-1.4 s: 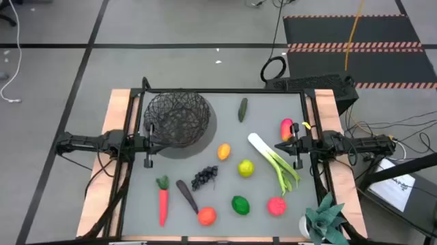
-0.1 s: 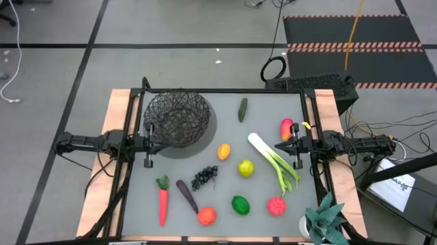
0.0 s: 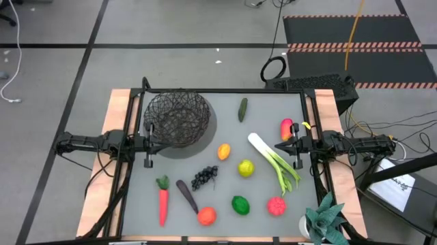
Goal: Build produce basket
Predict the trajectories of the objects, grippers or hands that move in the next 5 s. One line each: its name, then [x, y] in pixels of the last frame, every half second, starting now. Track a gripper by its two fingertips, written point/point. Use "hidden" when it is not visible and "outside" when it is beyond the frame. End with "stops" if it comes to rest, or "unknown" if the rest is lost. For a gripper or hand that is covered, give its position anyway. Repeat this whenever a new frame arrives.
robot's left gripper: [171, 144]/[171, 146] [171, 144]/[171, 146] [171, 144]/[171, 146] [171, 144]/[171, 146] [171, 144]/[171, 146] [171, 144]/[171, 146] [171, 144]/[170, 146] [161, 137]/[161, 137] [155, 128]/[155, 128] [174, 139]/[174, 139] [180, 139]/[180, 139]
robot's right gripper: [275, 147]/[275, 147] [275, 147]/[275, 147] [275, 147]/[275, 147] [275, 147]/[275, 147] [275, 147]/[275, 147] [275, 147]/[275, 147] [275, 147]/[275, 147] [275, 146]/[275, 146] [275, 140]/[275, 140] [272, 143]/[272, 143] [272, 138]/[272, 138]

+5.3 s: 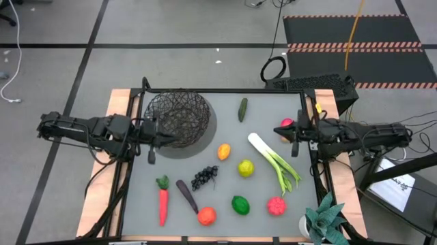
green and white celery: [275, 162] [275, 162] [275, 162] [275, 162] [275, 162] [269, 158] [258, 155] [250, 154] [247, 155] [245, 156] [241, 152]
robot's left gripper: [181, 138]/[181, 138] [181, 137]/[181, 138] [189, 142]/[189, 143] [196, 144]/[196, 145] [197, 142]/[197, 143] [198, 140]/[198, 141] [213, 136]/[214, 149] [240, 147]/[238, 163] [253, 156]/[248, 165] [251, 157]/[249, 160] [249, 154]/[247, 156]
robot's right gripper: [273, 129]/[273, 129] [267, 129]/[267, 129] [261, 150]/[263, 146] [271, 159]/[276, 150] [279, 160]/[284, 153] [274, 158]/[274, 157] [258, 147]/[258, 146] [254, 152]/[254, 151] [250, 157]/[251, 155] [250, 159]/[250, 156] [252, 157]/[255, 149]

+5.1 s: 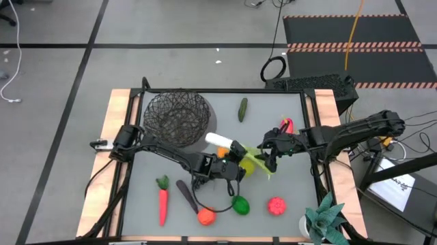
green and white celery: [240, 151] [220, 136] [194, 110] [182, 95] [173, 90] [168, 88] [170, 88] [172, 88] [177, 90] [182, 91] [184, 91]
robot's left gripper: [246, 151]/[245, 153] [227, 133]/[227, 136] [191, 99]/[193, 103] [175, 89]/[178, 92] [164, 87]/[167, 88] [165, 85]/[167, 85] [162, 84]/[166, 85] [158, 84]/[167, 84] [168, 81]/[177, 84] [183, 86]/[191, 92] [182, 86]/[191, 93]
robot's right gripper: [255, 155]/[257, 147] [270, 141]/[274, 134] [268, 142]/[272, 134] [268, 142]/[272, 134] [261, 141]/[264, 133] [261, 139]/[264, 131] [261, 139]/[264, 131] stops

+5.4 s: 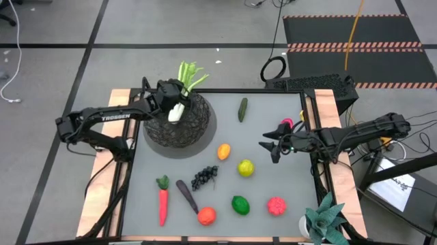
robot's left gripper: [180, 82]/[194, 90] [178, 80]/[187, 85] [182, 80]/[188, 83] [186, 80]/[186, 80] [173, 69]/[174, 69] [173, 71]/[177, 72] [176, 70]/[184, 73] [176, 99]/[180, 104] [186, 120]/[188, 126] [185, 127]/[187, 132] [184, 143]/[185, 149]
robot's right gripper: [259, 142]/[263, 135] [258, 143]/[262, 136] [257, 143]/[261, 136] [257, 146]/[261, 139] [257, 146]/[261, 139] [257, 149]/[260, 141] [257, 151]/[260, 143] [258, 151]/[260, 144] [244, 166]/[245, 158] [231, 208]/[233, 197] [232, 232]/[234, 218]

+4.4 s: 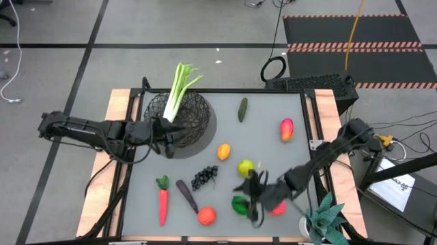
dark green lime: [240, 205] [240, 205] [240, 205] [240, 204] [239, 201] [234, 195] [229, 184] [224, 173] [222, 164] [223, 158] [225, 156]
robot's left gripper: [186, 127]/[188, 133] [184, 140]/[185, 146] [182, 150]/[183, 156] [182, 150]/[183, 156] [184, 139]/[185, 146] [180, 130]/[182, 137] [177, 127]/[179, 134] [178, 133]/[179, 140] [177, 137]/[178, 144] stops
robot's right gripper: [232, 202]/[233, 191] [228, 233]/[231, 219] [236, 234]/[239, 220] [238, 224]/[244, 205] [239, 209]/[245, 194] [234, 204]/[238, 191] [230, 189]/[228, 175] [224, 178]/[224, 163] [219, 170]/[224, 158] [219, 164]/[223, 154] [220, 164]/[223, 151]

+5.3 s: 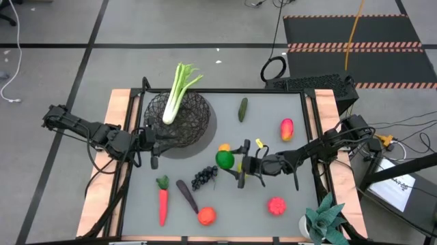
dark green lime: [225, 159] [224, 140] [208, 117] [202, 117] [195, 118] stops
robot's left gripper: [177, 137]/[178, 144] [177, 138]/[178, 144] [177, 138]/[178, 145] [177, 137]/[177, 144] [177, 137]/[177, 144] [176, 135]/[177, 142] [182, 146]/[183, 153] [176, 177]/[179, 185] [157, 192]/[164, 200] [157, 198]/[166, 204] [161, 197]/[166, 201]
robot's right gripper: [221, 167]/[223, 153] [218, 147]/[223, 136] [203, 124]/[209, 114] [192, 122]/[198, 113] [194, 122]/[202, 111] [206, 145]/[210, 130] [234, 174]/[236, 157] [243, 176]/[244, 159] [239, 174]/[240, 156] [236, 166]/[238, 149] [237, 164]/[239, 147]

